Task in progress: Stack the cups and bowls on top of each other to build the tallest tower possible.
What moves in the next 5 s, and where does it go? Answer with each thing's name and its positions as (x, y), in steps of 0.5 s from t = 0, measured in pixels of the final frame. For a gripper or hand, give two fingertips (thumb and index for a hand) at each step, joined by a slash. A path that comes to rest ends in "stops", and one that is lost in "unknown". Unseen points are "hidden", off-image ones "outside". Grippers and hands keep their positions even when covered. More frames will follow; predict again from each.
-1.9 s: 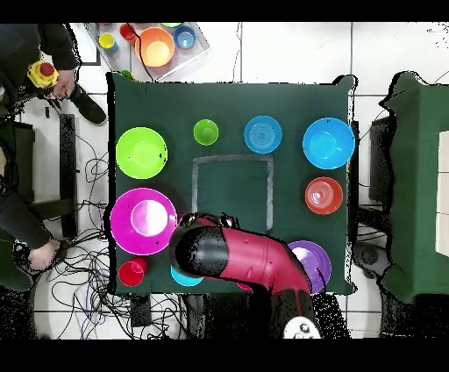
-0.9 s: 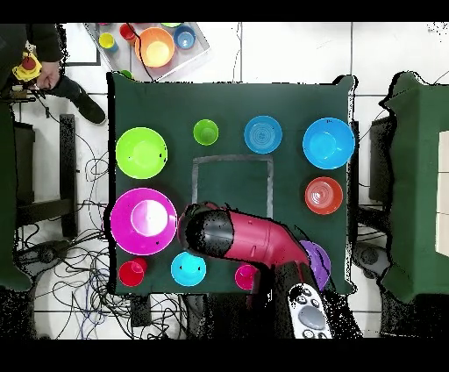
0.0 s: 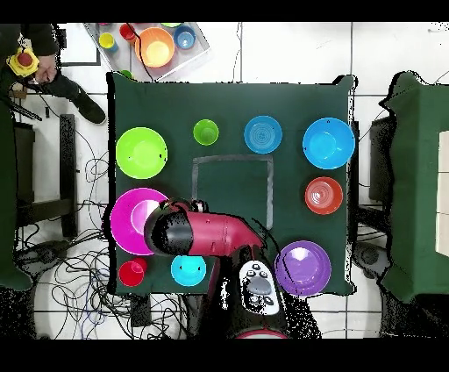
large magenta bowl: (144, 221) (144, 221) (144, 221) (144, 221) (142, 222) (138, 222) (138, 222) (138, 218) (138, 214) (149, 206) (177, 187)
lime green bowl: (142, 153) (142, 153) (142, 153) (142, 153) (142, 153) (142, 153) (142, 153) (142, 153) (142, 153) (142, 150) (145, 139)
yellow emergency stop button: (23, 62) (28, 36) hidden hidden hidden hidden hidden hidden hidden hidden hidden
hand on the right: (37, 75)/(38, 81) (44, 47)/(47, 55) outside outside outside outside outside outside outside outside outside
gripper: (180, 202)/(195, 202) (172, 205)/(186, 205) (163, 207)/(177, 207) (170, 208)/(183, 209) (170, 211)/(184, 211) (160, 215)/(174, 215) (163, 214)/(176, 214) (167, 212)/(172, 212) (167, 209)/(170, 209) (183, 200)/(183, 200) (206, 188)/(206, 188)

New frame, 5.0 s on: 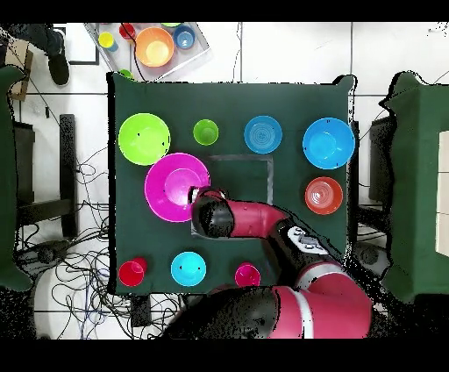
large magenta bowl: (177, 187) (182, 186) (204, 191) (219, 196) (224, 199) (224, 197) (224, 197) (224, 197) (227, 197) (231, 197) (231, 198)
gripper: (206, 188)/(206, 188) (211, 188)/(211, 188) (233, 193)/(233, 193) (248, 202)/(248, 202) (248, 203)/(248, 203) (248, 200)/(248, 200) (248, 199)/(248, 199) (249, 199)/(249, 199) (252, 199)/(252, 199) stops

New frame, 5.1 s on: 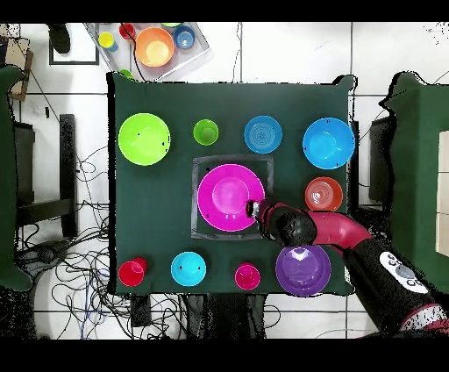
gripper: (251, 201)/(258, 202) (253, 197)/(265, 198) (261, 195)/(274, 196) (268, 186)/(282, 186) (270, 154)/(283, 154) (277, 142)/(289, 142) (292, 136)/(305, 135) (297, 123)/(310, 121) (301, 122)/(313, 121) (314, 123)/(327, 122) (327, 127)/(341, 126)

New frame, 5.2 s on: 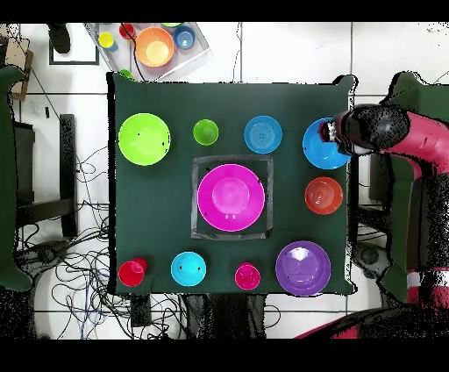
gripper: (326, 131)/(340, 129) (314, 141)/(328, 138) (306, 141)/(319, 137) (302, 139)/(315, 136) (301, 138)/(315, 135) (301, 143)/(314, 140) (300, 152)/(312, 149) (307, 150)/(307, 150) (305, 149)/(305, 149) (304, 147)/(304, 147) (311, 145)/(311, 145)

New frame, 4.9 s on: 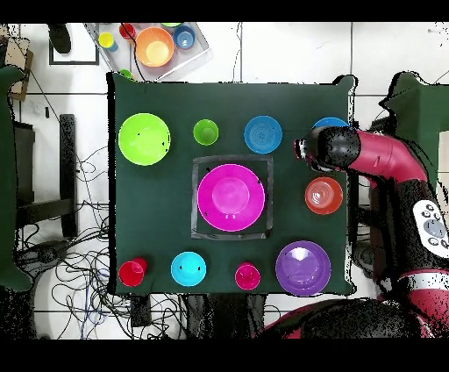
large bright blue bowl: (331, 142) (337, 137) (332, 134) (313, 143) (285, 169) (266, 183) (253, 196) (240, 208) (234, 211) (236, 213) (236, 214)
gripper: (311, 145)/(311, 145) (318, 141)/(318, 141) (313, 134)/(313, 134) (288, 144)/(288, 144) (257, 166)/(257, 166) (242, 171)/(242, 171) (233, 182)/(233, 182) (222, 193)/(222, 193) (216, 192)/(216, 192) (220, 197)/(220, 197) (220, 198)/(220, 198)

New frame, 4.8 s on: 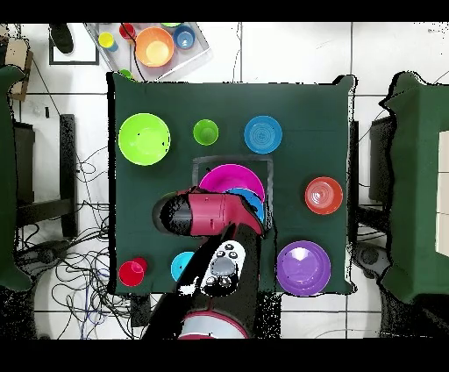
large bright blue bowl: (237, 214) (236, 213) (233, 205) (230, 198) stops
gripper: (221, 198)/(221, 198) (219, 196)/(219, 196) (217, 187)/(218, 188) (211, 173)/(223, 180) (205, 170)/(217, 178) (184, 155)/(196, 164) (169, 129)/(182, 138) (200, 111)/(212, 122) (211, 109)/(222, 119) (204, 107)/(215, 118) (201, 104)/(212, 115)

